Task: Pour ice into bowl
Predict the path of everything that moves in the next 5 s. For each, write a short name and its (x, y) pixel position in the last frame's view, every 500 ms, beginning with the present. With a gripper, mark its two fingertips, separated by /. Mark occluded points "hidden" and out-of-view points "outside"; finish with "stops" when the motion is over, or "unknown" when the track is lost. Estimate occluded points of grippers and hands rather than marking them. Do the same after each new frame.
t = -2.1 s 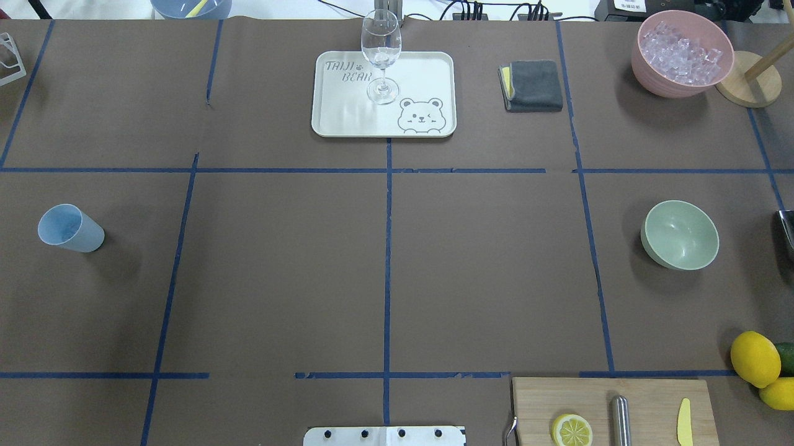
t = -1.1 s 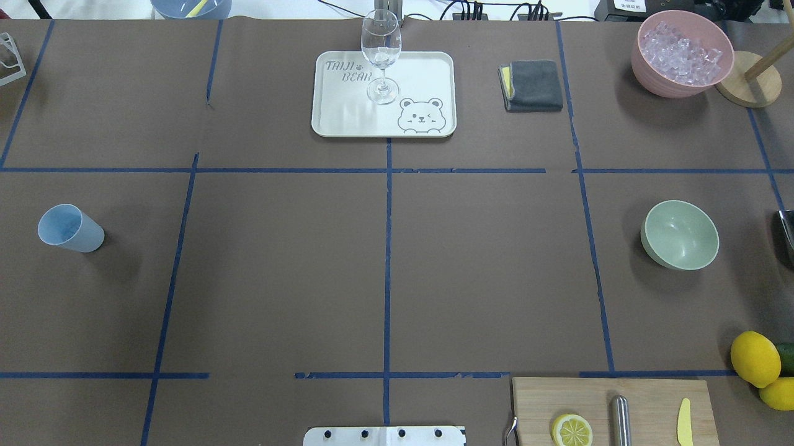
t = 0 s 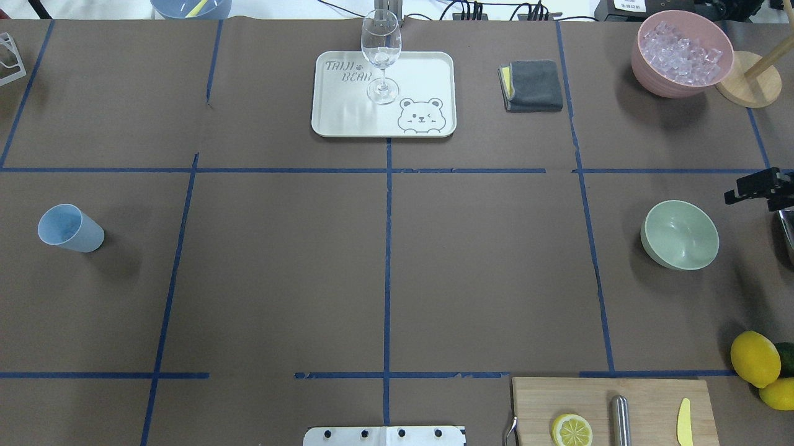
green bowl: (680, 235) (680, 235) (680, 235) (678, 243) (670, 233) (605, 221) (504, 213) (402, 205) (354, 216) (317, 231) (292, 244)
robot's left gripper: outside outside/(13, 178) outside/(19, 178) outside/(33, 202) outside/(49, 232) outside/(58, 258) outside/(54, 263) (19, 260)/(70, 258) (41, 256)/(89, 253) (43, 255)/(90, 253) (38, 252)/(84, 249)
robot's right gripper: (729, 198)/(769, 204) (694, 227)/(734, 232) (684, 241)/(721, 244) (701, 248)/(706, 249) (702, 244)/(704, 244) (643, 213)/(644, 214) (517, 206)/(519, 207) (431, 218)/(434, 218) (369, 223)/(371, 224) (334, 243)/(336, 244) (329, 256)/(331, 256)

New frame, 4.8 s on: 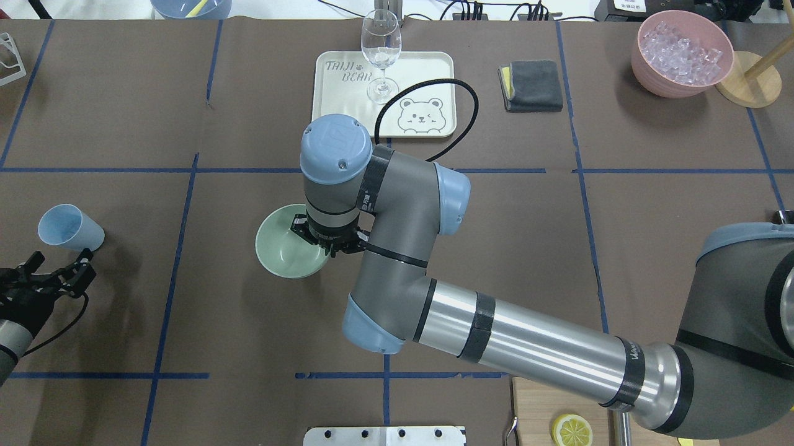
light blue cup: (71, 229) (71, 229) (72, 227) (88, 209) (103, 191) (121, 176) (147, 171) (165, 181) (179, 198) (203, 211) (222, 214)
small batch of ice cubes: hidden hidden hidden hidden hidden hidden (163, 176) (167, 186) (179, 204) (201, 216) (220, 219)
robot's left gripper: (39, 254)/(86, 251) (41, 245)/(87, 242) (56, 229)/(102, 227) (59, 220)/(101, 218) (81, 199)/(117, 199) (111, 171)/(148, 176) (146, 166)/(182, 174) (157, 171)/(195, 181) (161, 190)/(202, 199) (183, 199)/(223, 210) (207, 199)/(245, 213)
robot's right gripper: (330, 252)/(332, 252) (326, 261)/(328, 261) (318, 264)/(329, 267) (295, 262)/(336, 272) (289, 242)/(338, 255) (352, 221)/(402, 237) (420, 226)/(468, 241) (431, 230)/(479, 244) stops

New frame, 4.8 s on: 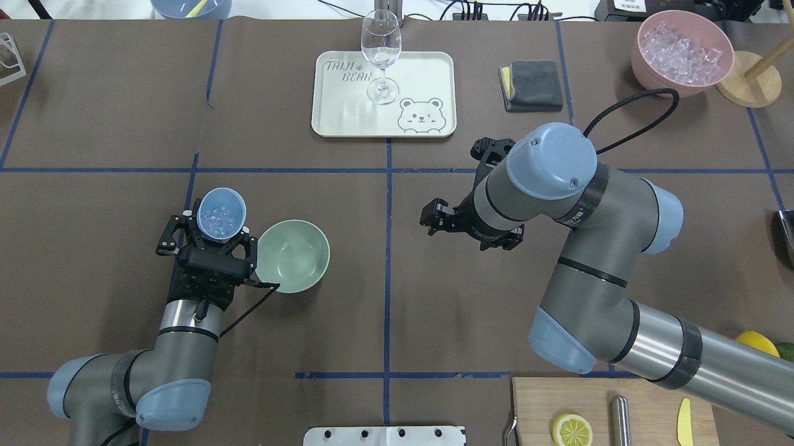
light blue cup: (222, 214) (223, 213) (224, 213) (224, 212) (221, 212) (220, 211) (219, 209) (219, 209) (225, 217) (231, 225) (182, 216)
small batch of ice cubes: (220, 219) hidden hidden hidden hidden (288, 254) (292, 257) stops
robot's left gripper: (199, 200)/(238, 212) (211, 194)/(243, 211) (212, 188)/(235, 208) (215, 185)/(228, 206) (218, 187)/(223, 207) (219, 187)/(218, 206) (220, 186)/(217, 206) (220, 181)/(218, 202) (224, 179)/(228, 206) (222, 196)/(235, 230) (173, 198)/(203, 229)

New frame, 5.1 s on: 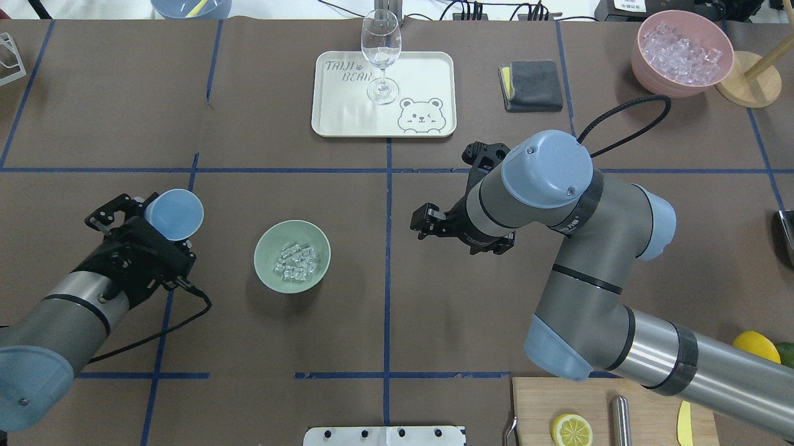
light blue cup: (170, 214) (109, 202) (84, 202) (61, 201) (36, 198) (37, 203) (51, 212) (58, 219) (64, 225) stops
robot's left gripper: (155, 197)/(187, 227) (88, 191)/(127, 215) (70, 197)/(109, 215) (56, 199)/(92, 211) (27, 196)/(63, 198) (29, 201)/(65, 201) (50, 213)/(85, 214) (55, 219)/(89, 220) (55, 220)/(90, 221) (46, 223)/(93, 224) (42, 222)/(90, 225)

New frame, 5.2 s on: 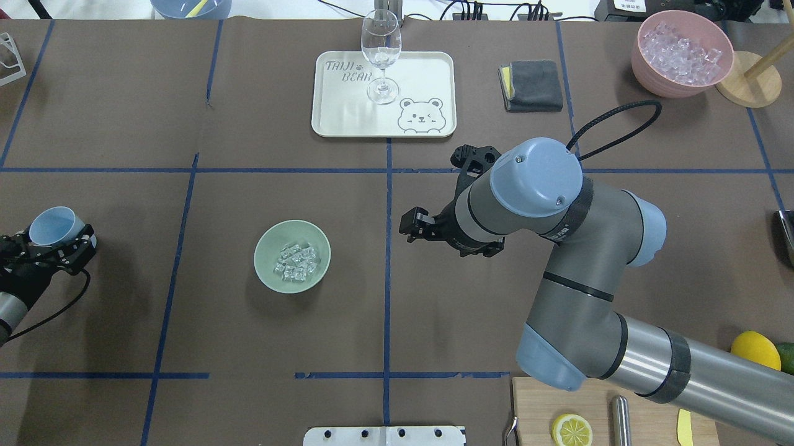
robot's left gripper: (39, 224)/(87, 227) (43, 231)/(91, 236) (34, 243)/(81, 249) (16, 261)/(63, 270) (2, 269)/(48, 284) outside/(38, 259) outside/(30, 217) outside outside outside outside
robot's right gripper: (411, 238)/(459, 251) (411, 238)/(459, 251) (411, 238)/(459, 251) (409, 239)/(457, 252) (401, 240)/(449, 253) (392, 243)/(441, 255) (372, 242)/(421, 253) (336, 232)/(385, 243) (316, 227)/(365, 238) (313, 245)/(361, 254) (313, 260)/(360, 268)

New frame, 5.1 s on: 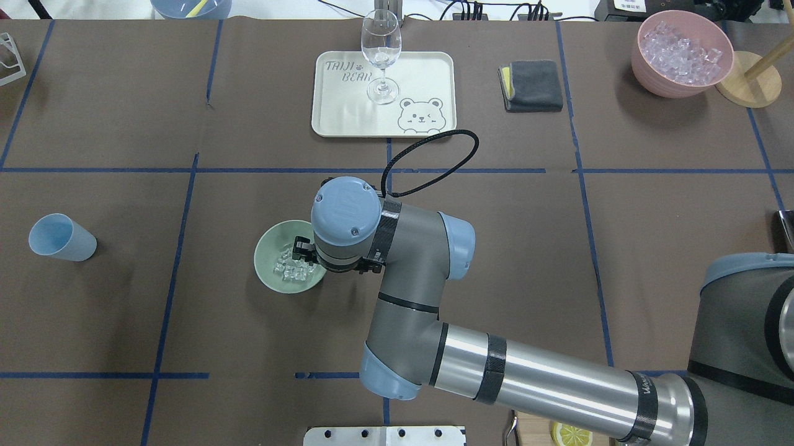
green bowl: (292, 256) (292, 256) (285, 247) (277, 237) (353, 219) (431, 201) (532, 204) (632, 216) (678, 223) (687, 229) (687, 229)
small batch of ice cubes: (296, 261) (296, 263) (288, 255) (278, 246) (351, 229) (427, 211) (524, 214) (619, 226) (664, 233) (674, 239) (674, 239)
robot's right gripper: (313, 261)/(359, 268) (322, 264)/(344, 267) (328, 264)/(330, 264) (315, 247)/(317, 247) (372, 226)/(375, 227) (458, 205)/(460, 206) (562, 204)/(564, 204) (680, 217)/(682, 217) (710, 227)/(712, 227) (706, 230)/(726, 230) (738, 204)/(786, 199)

